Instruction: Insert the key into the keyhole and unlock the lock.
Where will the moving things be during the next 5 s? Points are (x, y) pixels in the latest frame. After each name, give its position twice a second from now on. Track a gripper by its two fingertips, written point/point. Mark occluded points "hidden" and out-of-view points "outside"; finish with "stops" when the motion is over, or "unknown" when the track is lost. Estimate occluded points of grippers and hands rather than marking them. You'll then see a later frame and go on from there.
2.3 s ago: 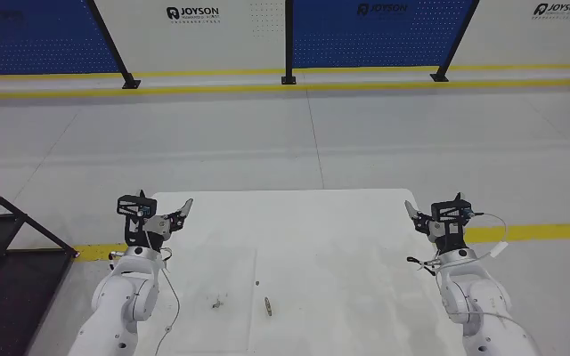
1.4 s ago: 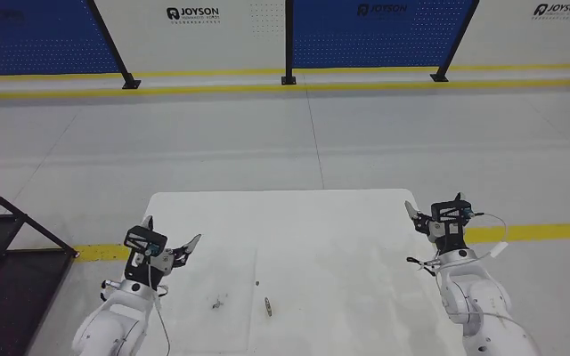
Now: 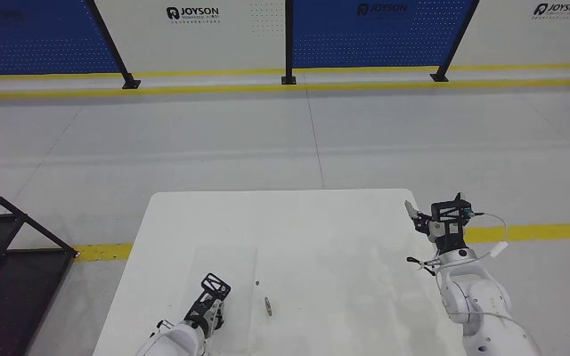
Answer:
small silver key: hidden hidden hidden (207, 278) (207, 278) (207, 278) (207, 278) (212, 276) (220, 271) (228, 267) (241, 268)
brass padlock: (268, 306) (268, 306) (268, 306) (268, 306) (268, 306) (268, 306) (268, 308) (274, 271) (279, 266) (283, 261) (283, 260)
left gripper: (212, 302)/(222, 309) (208, 292)/(216, 297) (204, 283)/(210, 285) (201, 275)/(206, 276) (201, 275)/(206, 276) (201, 275)/(206, 276) (201, 275)/(206, 276) (205, 274)/(209, 275) (212, 270)/(216, 270) (220, 267)/(222, 265) (233, 267)/(234, 265)
right gripper: (405, 200)/(460, 192) (402, 201)/(456, 192) (399, 201)/(453, 192) (372, 221)/(422, 205) (261, 318)/(293, 273) (258, 321)/(284, 286) (265, 310)/(271, 304) (266, 268)/(276, 264) (273, 263)/(281, 260) (280, 258)/(286, 256) (280, 256)/(286, 256)

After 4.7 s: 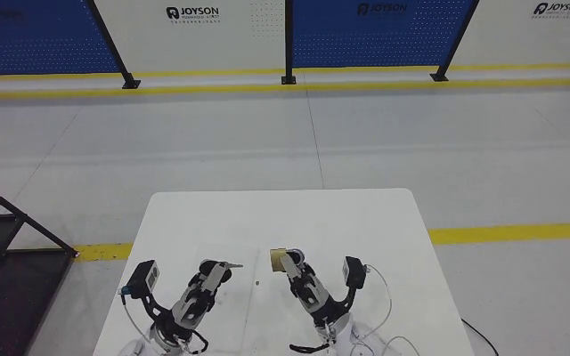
small silver key: (232, 265) (248, 270) (250, 269) (253, 269) (254, 268) (258, 269) (261, 273) (265, 277) (271, 286) stops
brass padlock: (285, 259) (281, 260) (279, 263) (278, 264) (278, 265) (275, 267) (278, 271) (281, 274) (285, 281) stops
left gripper: (223, 265)/(224, 263) (240, 269)/(240, 267) (242, 268)/(243, 268) (244, 268)/(246, 268) (245, 267)/(247, 266) (249, 268)/(251, 267) (244, 264)/(249, 283) (240, 261)/(247, 299) (245, 273)/(252, 315) (248, 271)/(253, 310) (261, 283)/(267, 287)
right gripper: (282, 255)/(288, 255) (279, 257)/(284, 256) (276, 260)/(281, 259) (275, 262)/(281, 261) (275, 263)/(281, 262) (273, 263)/(278, 263) (275, 268)/(280, 266) (277, 272)/(282, 270) (281, 279)/(288, 277) stops

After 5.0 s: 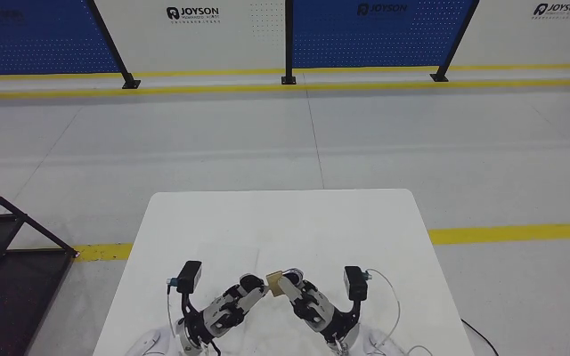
small silver key: (270, 286) hidden hidden hidden hidden (270, 287) (270, 287) (268, 286) (267, 285) (238, 305) (225, 317)
brass padlock: (283, 281) (282, 282) (281, 283) (281, 283) (282, 282) (283, 282) (283, 281) (281, 280) (280, 279) (246, 297) (229, 307)
left gripper: (261, 283)/(267, 287) (262, 286)/(268, 289) (264, 289)/(268, 291) (265, 290)/(268, 292) (267, 288)/(270, 291) (267, 287)/(269, 290) (264, 287)/(268, 294) (248, 283)/(264, 310) (232, 278)/(259, 326) (204, 283)/(224, 328) (184, 281)/(208, 320)
right gripper: (280, 279)/(285, 277) (279, 280)/(284, 277) (278, 281)/(283, 278) (277, 281)/(283, 278) (279, 280)/(284, 278) (278, 280)/(283, 278) (278, 280)/(283, 277) (277, 279)/(282, 276) (275, 278)/(281, 274) (240, 295)/(246, 291) (217, 311)/(231, 299)

